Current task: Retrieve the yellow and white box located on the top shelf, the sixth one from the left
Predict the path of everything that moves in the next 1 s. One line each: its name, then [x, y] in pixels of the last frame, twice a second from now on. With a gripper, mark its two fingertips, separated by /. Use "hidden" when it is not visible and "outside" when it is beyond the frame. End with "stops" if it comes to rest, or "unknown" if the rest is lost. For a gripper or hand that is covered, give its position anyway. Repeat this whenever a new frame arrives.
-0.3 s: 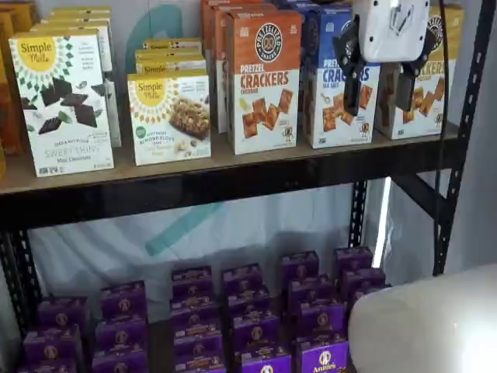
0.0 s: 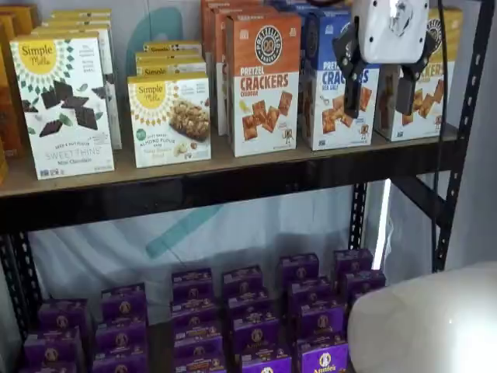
white gripper with black fingers: [352, 117]/[404, 113] [356, 115]/[405, 106] [370, 102]/[415, 93]

